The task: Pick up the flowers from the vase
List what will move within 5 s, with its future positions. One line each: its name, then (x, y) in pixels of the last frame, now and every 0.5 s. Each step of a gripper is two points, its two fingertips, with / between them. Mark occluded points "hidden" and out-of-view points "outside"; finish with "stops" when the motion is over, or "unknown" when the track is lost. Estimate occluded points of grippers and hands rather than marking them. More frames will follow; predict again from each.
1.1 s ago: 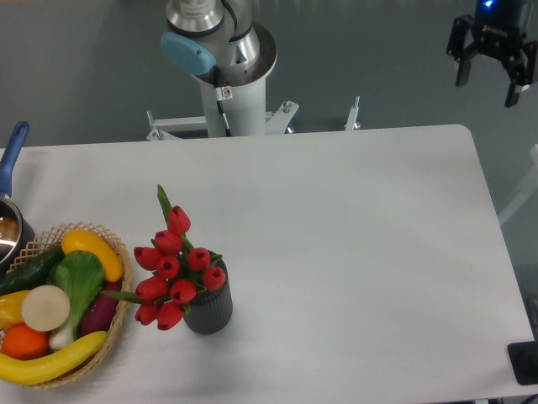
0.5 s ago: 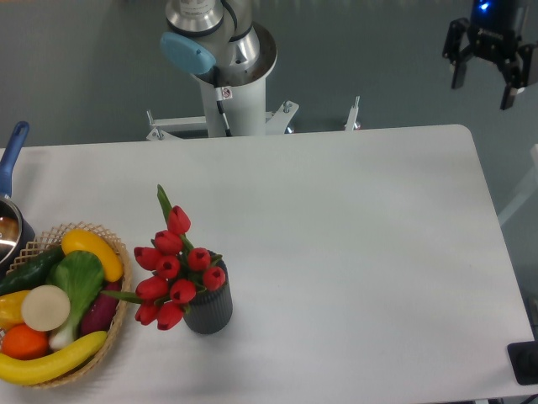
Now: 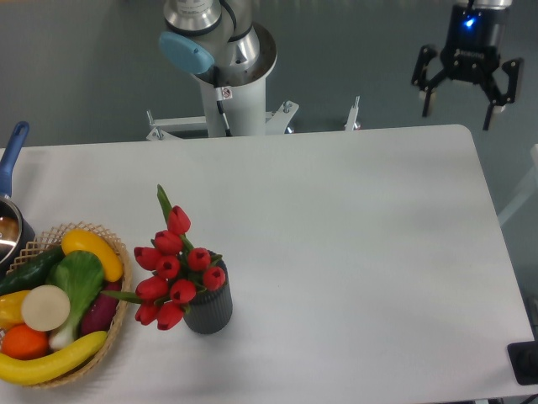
gripper: (482, 128)/(425, 117) (443, 162)/(385, 149) (377, 198)/(322, 178) (305, 219)/(257, 191) (255, 228)/(216, 194) (227, 246)/(193, 210) (225, 257)/(189, 218) (234, 271)/(197, 232) (237, 283)/(200, 245) (219, 289)/(187, 250) (205, 289)/(174, 249)

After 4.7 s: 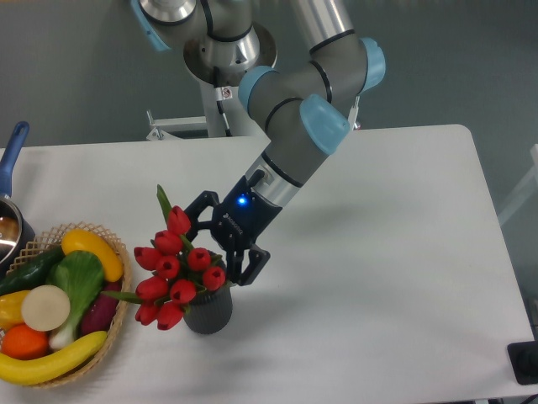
red tulip bouquet: (176, 274) (172, 273) (172, 272) (171, 272) (170, 272) (172, 270) (173, 248) (183, 224) (221, 199) (251, 186) (255, 184)
gripper: (213, 289)/(181, 249) (204, 289)/(174, 249) (203, 293)/(173, 252) (198, 293)/(173, 259) (190, 287)/(175, 268) (194, 285)/(180, 268) (190, 264)/(172, 246) (193, 249)/(173, 229) (226, 233)/(202, 212) (258, 224)/(231, 203) (258, 225)/(230, 204)

